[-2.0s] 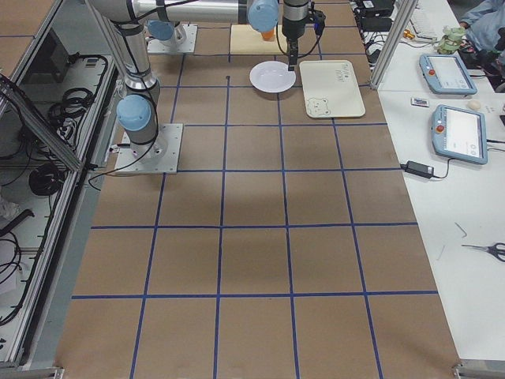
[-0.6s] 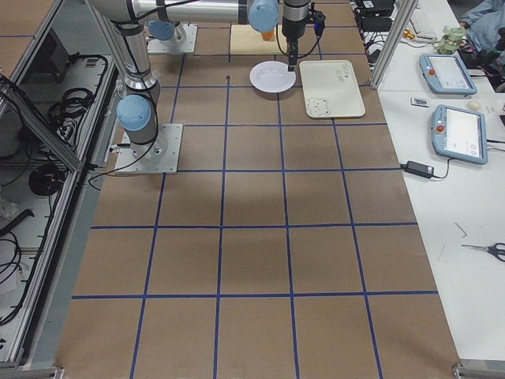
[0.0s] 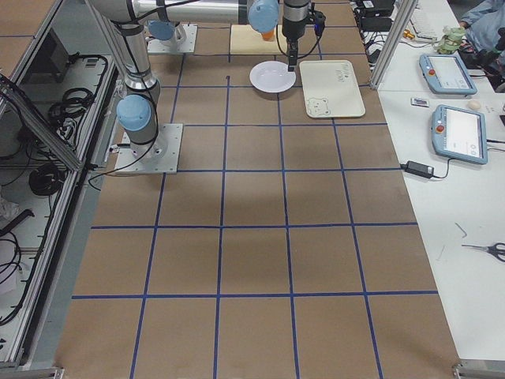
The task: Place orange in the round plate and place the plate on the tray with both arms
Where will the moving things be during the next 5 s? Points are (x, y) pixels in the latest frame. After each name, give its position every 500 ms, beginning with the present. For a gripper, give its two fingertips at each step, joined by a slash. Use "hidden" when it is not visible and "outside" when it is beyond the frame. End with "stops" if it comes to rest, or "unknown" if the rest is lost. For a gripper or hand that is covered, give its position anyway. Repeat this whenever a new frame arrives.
orange: (267, 34) (267, 34) (267, 34) (267, 34) (267, 34) (267, 34) (267, 34) (267, 34) hidden hidden (285, 58)
left gripper: outside outside (267, 21)/(267, 13) (267, 27)/(267, 19) (267, 32)/(267, 24) (267, 36)/(267, 29) (267, 36)/(267, 29) (267, 36)/(267, 29) (277, 34)/(277, 27) (286, 36)/(286, 29) (286, 62)/(286, 54)

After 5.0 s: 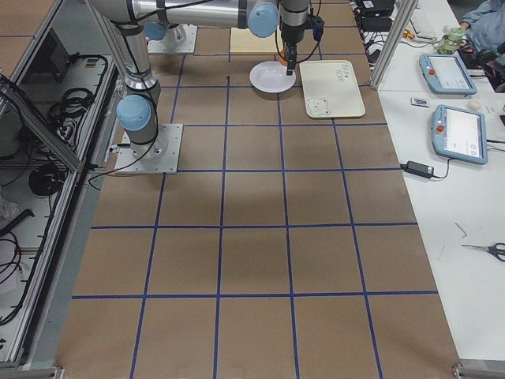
orange: (285, 58) (278, 73) (278, 75) (280, 74) hidden hidden hidden hidden hidden hidden hidden
left gripper: (286, 62)/(286, 54) (280, 69)/(279, 62) outside outside outside outside outside outside outside outside outside
right gripper: (290, 75)/(290, 69) (290, 75)/(290, 69) (291, 82)/(291, 76) (293, 90)/(293, 83) (287, 92)/(287, 86) (280, 94)/(280, 87) (273, 96)/(273, 88) (272, 95)/(272, 89) stops

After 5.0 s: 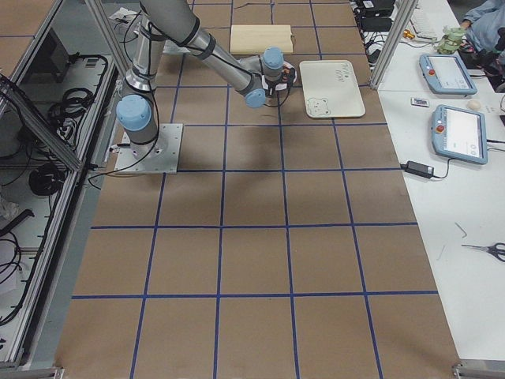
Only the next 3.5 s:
orange: hidden hidden hidden (312, 63) (325, 71) (337, 79) stops
white round plate: (274, 75) (283, 72) (293, 69) (303, 68) (316, 75) (329, 81) stops
right gripper: (271, 92)/(271, 88) (279, 90)/(279, 85) (287, 87)/(287, 83) (296, 86)/(296, 81) (310, 92)/(310, 87) (325, 99)/(325, 93) (322, 91)/(323, 85) (317, 80)/(318, 74)

